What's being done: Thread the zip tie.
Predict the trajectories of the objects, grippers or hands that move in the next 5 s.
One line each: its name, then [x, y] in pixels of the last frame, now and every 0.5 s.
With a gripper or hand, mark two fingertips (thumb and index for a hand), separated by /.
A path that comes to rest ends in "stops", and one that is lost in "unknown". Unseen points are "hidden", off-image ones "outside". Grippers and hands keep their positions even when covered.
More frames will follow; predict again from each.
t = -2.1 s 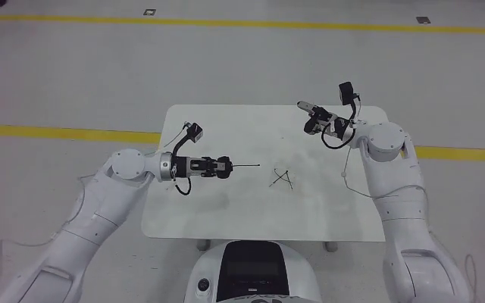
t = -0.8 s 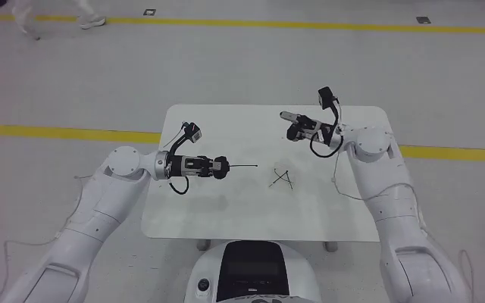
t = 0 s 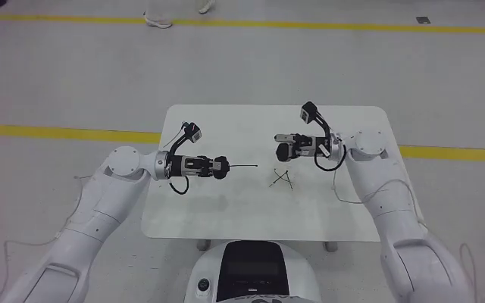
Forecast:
black zip tie: [241, 166] [241, 166] [239, 157] [239, 152] stops
robot's left gripper: [229, 167]/[229, 167] [229, 167]/[229, 167] [227, 157]/[227, 157] stops
robot's right gripper: [276, 136]/[277, 153] [268, 142]/[270, 159] [271, 135]/[266, 156] [269, 132]/[263, 155] [271, 127]/[258, 153] [264, 130]/[256, 157] [255, 138]/[252, 150] [257, 141]/[256, 146] [256, 143]/[255, 150] [255, 149]/[255, 151] [255, 149]/[254, 152]

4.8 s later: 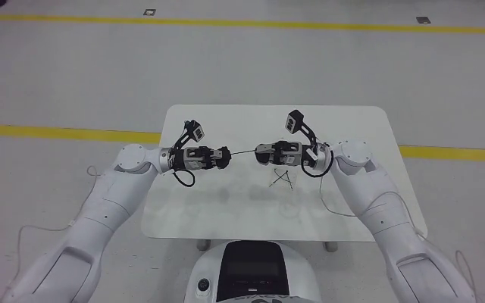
black zip tie: [242, 152] [245, 151] [248, 149] [247, 149] [244, 149] [240, 152] [237, 155] [236, 156] [231, 160] stops
robot's left gripper: [230, 156]/[230, 155] [230, 156]/[230, 155] [230, 162]/[227, 148] [228, 167]/[223, 145] [232, 176]/[228, 155] [236, 178]/[231, 158] [238, 178]/[233, 157] [239, 176]/[233, 157] [238, 177]/[231, 156] [240, 173]/[237, 162] [239, 169]/[237, 163]
robot's right gripper: [255, 149]/[255, 152] [255, 150]/[255, 150] [259, 146]/[259, 147] [259, 144]/[259, 144] [255, 146]/[255, 146] [251, 148]/[251, 148] [247, 151]/[247, 151] [245, 153]/[245, 153] [242, 156]/[242, 157] stops

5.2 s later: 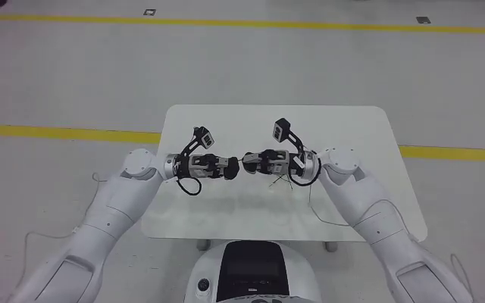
black zip tie: [230, 161] [229, 163] [228, 164] [227, 164] [224, 164] [218, 159] [210, 151] [202, 144] stops
robot's left gripper: [239, 167]/[237, 163] [238, 166]/[237, 164] [238, 166]/[238, 164] [238, 164]/[238, 164] [235, 163]/[235, 163] [229, 155]/[229, 155] [213, 141]/[213, 141] stops
robot's right gripper: [242, 159]/[242, 160] [241, 161]/[241, 162] [239, 164]/[239, 164] [239, 164]/[239, 164] [255, 140]/[251, 163] [258, 137]/[253, 166] [257, 136]/[254, 163] [249, 168]/[279, 175] [249, 168]/[279, 175] [257, 185]/[293, 178] [259, 191]/[292, 172]

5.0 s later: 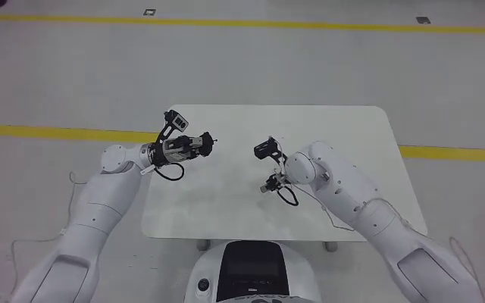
robot's right gripper: [259, 191]/[292, 172] [261, 194]/[291, 172] [263, 195]/[291, 172] [266, 188]/[294, 168] [278, 177]/[279, 176] [280, 183]/[280, 183] [277, 185]/[277, 184] [278, 183]/[280, 182] [275, 187]/[284, 180] [279, 184]/[280, 184] [278, 182]/[279, 182]

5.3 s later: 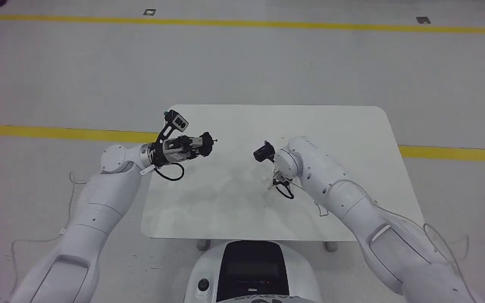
black zip tie: [202, 144] [202, 144] [202, 144] [202, 144] [202, 144] [202, 144] [205, 143] [214, 141] [217, 142] [220, 143] [222, 144]
curved black zip tie: hidden [277, 173] [274, 164] [269, 148] [271, 130] [271, 120] [265, 117] [251, 121] [248, 123] [245, 125] [243, 127]
robot's left gripper: [213, 141]/[213, 141] [213, 141]/[213, 141] [213, 141]/[213, 141] [213, 141]/[213, 141] [213, 141]/[213, 141] [213, 141]/[213, 141] [216, 141]/[216, 141] [225, 140]/[225, 139] [230, 141]/[230, 140] [231, 141]/[231, 140] [234, 143]/[234, 143]
robot's right gripper: [280, 181]/[280, 181] [282, 179]/[282, 179] [277, 174]/[277, 174] [268, 152]/[269, 151] [269, 139]/[269, 138] [269, 120]/[270, 120] [267, 118]/[267, 118] [249, 124]/[249, 124] [245, 127]/[246, 126] [242, 129]/[242, 129] [242, 129]/[242, 129]

